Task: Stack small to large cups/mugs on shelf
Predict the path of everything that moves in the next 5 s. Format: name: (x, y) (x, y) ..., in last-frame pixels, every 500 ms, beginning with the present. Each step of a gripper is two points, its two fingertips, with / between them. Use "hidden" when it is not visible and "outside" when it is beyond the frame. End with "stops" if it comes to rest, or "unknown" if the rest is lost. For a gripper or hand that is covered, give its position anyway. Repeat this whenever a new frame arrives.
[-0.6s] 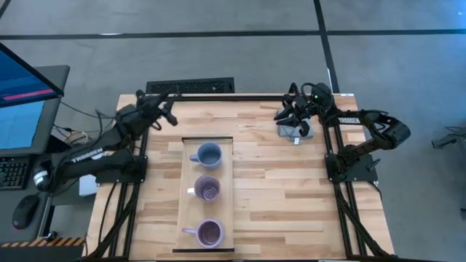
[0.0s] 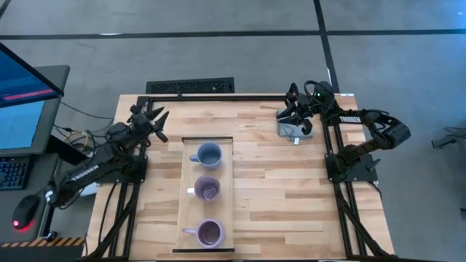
robot's left gripper: (164, 107)/(168, 111) (166, 113)/(169, 117) (170, 117)/(174, 120) (169, 116)/(173, 120) (167, 114)/(171, 118) (169, 117)/(173, 121) stops
robot's right gripper: (279, 121)/(277, 117) (281, 118)/(279, 115) (292, 117)/(290, 113) (295, 125)/(294, 121) (297, 130)/(296, 125) (304, 135)/(302, 129) (307, 139)/(306, 134) (300, 138)/(300, 133) (302, 123)/(304, 120) (307, 115)/(310, 113) (320, 107)/(323, 107)

